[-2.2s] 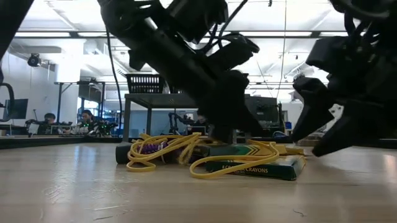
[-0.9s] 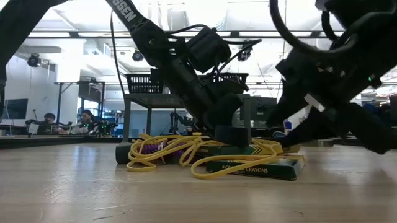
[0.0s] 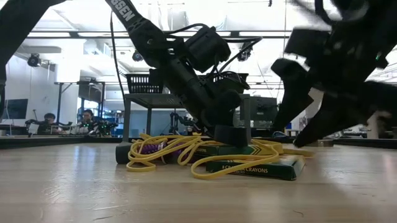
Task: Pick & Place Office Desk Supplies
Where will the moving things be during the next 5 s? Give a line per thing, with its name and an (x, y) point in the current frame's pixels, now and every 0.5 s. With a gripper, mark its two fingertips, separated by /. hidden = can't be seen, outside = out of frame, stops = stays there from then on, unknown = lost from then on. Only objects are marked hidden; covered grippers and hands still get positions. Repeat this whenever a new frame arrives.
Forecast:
yellow Crayola crayon box: (274, 151) (269, 150) (263, 147) (254, 130) (260, 104) (270, 102) (264, 110) (257, 108) (223, 64) (206, 68) (205, 70)
robot's left gripper: (240, 159)/(240, 159) (240, 159)/(240, 159) (241, 160)/(241, 160) (220, 124)/(220, 124) (190, 102)/(191, 102) (228, 80)/(230, 80) (249, 106)/(258, 109) (243, 123)/(243, 123) (199, 79)/(195, 76) (187, 82)/(183, 77) (187, 86)/(183, 82)
robot's right gripper: (299, 143)/(279, 129) (301, 163)/(282, 145) (288, 155)/(281, 147) (286, 124)/(286, 124) (267, 75)/(267, 75) (274, 72)/(274, 72) (260, 84)/(260, 84) (260, 66)/(259, 67) (303, 53)/(278, 47) (255, 65)/(229, 31) (223, 77)/(201, 46)

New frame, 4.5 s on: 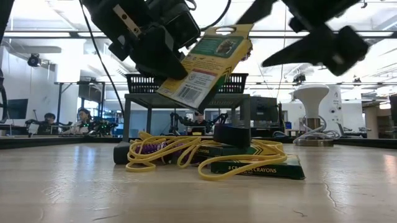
yellow Crayola crayon box: (206, 68) (205, 70) (204, 72) (204, 71) (205, 70) (212, 74) (228, 83) (237, 74) (241, 70) (246, 77) (249, 85)
robot's left gripper: (187, 82)/(183, 77) (187, 86)/(183, 82) (187, 88)/(183, 84) (188, 87)/(184, 83) (188, 87)/(184, 83) (194, 86)/(190, 82) (205, 79)/(195, 66) (206, 44)/(207, 48) (222, 65)/(225, 69) (224, 71)/(226, 71) (225, 87)/(231, 88)
robot's right gripper: (259, 65)/(233, 32) (222, 78)/(200, 47) (249, 65)/(224, 33) (243, 60)/(220, 27) (237, 57)/(215, 24) (222, 86)/(204, 66) (224, 78)/(220, 74) (249, 69)/(247, 68) (242, 71)/(240, 72) (253, 84)/(252, 84) (243, 79)/(242, 78)

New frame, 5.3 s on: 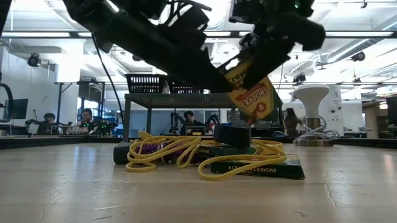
yellow Crayola crayon box: (251, 90) (244, 75) (246, 71) (244, 73) (238, 79) (239, 72) (242, 66) (247, 56) (243, 22) (220, 18) (214, 47)
robot's left gripper: (227, 89)/(232, 89) (235, 76)/(239, 74) (237, 73)/(238, 73) (236, 76)/(237, 76) (230, 83)/(231, 82) (232, 73)/(233, 73) (234, 70)/(235, 69) (218, 88)/(222, 86) (205, 59)/(206, 52) (202, 65)/(204, 60) (202, 66)/(203, 61)
robot's right gripper: (245, 88)/(244, 88) (242, 67)/(242, 68) (242, 67)/(241, 68) (247, 64)/(242, 69) (258, 75)/(251, 78) (258, 51)/(253, 57) (246, 49)/(245, 51) (253, 43)/(252, 44) (252, 5)/(251, 6) (215, 5)/(215, 6) (214, 36)/(214, 37)

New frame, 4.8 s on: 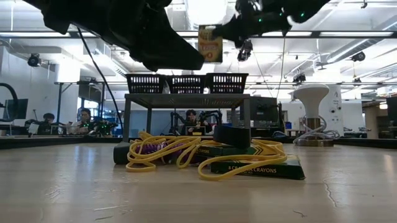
yellow Crayola crayon box: (210, 44) (218, 52) (219, 61) (221, 69) (223, 79) (225, 82) (226, 85) stops
robot's right gripper: (212, 34)/(212, 35) (220, 41)/(220, 41) (224, 41)/(224, 41) (225, 61)/(225, 61) (218, 74)/(218, 75) (219, 71)/(219, 74) (224, 54)/(225, 58) (230, 39)/(228, 42) (275, 56)/(269, 60) (268, 114)/(264, 114) (244, 134)/(241, 133)

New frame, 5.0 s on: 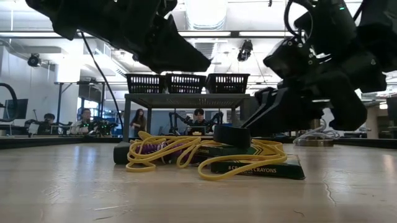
robot's left gripper: (207, 69)/(209, 65) (205, 73)/(207, 70) (205, 75)/(207, 71) (206, 84)/(207, 80) (169, 120)/(168, 121) (153, 142)/(150, 142) (164, 111)/(164, 111) (158, 99)/(158, 99) (149, 110)/(143, 112) (142, 122)/(129, 125) (144, 136)/(133, 140)
robot's right gripper: (244, 134)/(241, 133) (253, 113)/(250, 113) (259, 121)/(256, 121) (259, 122)/(256, 121) (259, 122)/(256, 121) (260, 123)/(257, 123) stops

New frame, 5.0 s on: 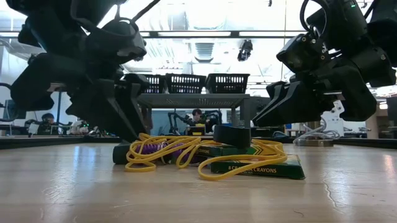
black tape roll: (232, 136) (232, 136) (232, 136) (232, 136) (232, 136) (232, 136) (232, 136) (232, 136) (232, 136) (232, 136) (222, 136)
yellow rubber band: (149, 141) (148, 144) (151, 124) (155, 102) (156, 71) (157, 51) (154, 73) hidden hidden hidden hidden
robot's left gripper: (144, 136)/(133, 140) (136, 145)/(134, 146) (151, 118)/(151, 118) (157, 67)/(157, 67) outside (159, 40)/(159, 40) (154, 54)/(156, 55) (160, 47)/(161, 44) (138, 29)/(131, 25) (162, 77)/(161, 76) (200, 110)/(202, 111)
robot's right gripper: (258, 125)/(255, 124) (258, 125)/(255, 124) (257, 125)/(255, 124) (258, 125)/(255, 124) (257, 124)/(255, 124) (258, 125)/(255, 125) (258, 125)/(255, 125) (258, 125)/(255, 125) (257, 108)/(252, 110) (264, 113)/(240, 116) (248, 141)/(230, 137)

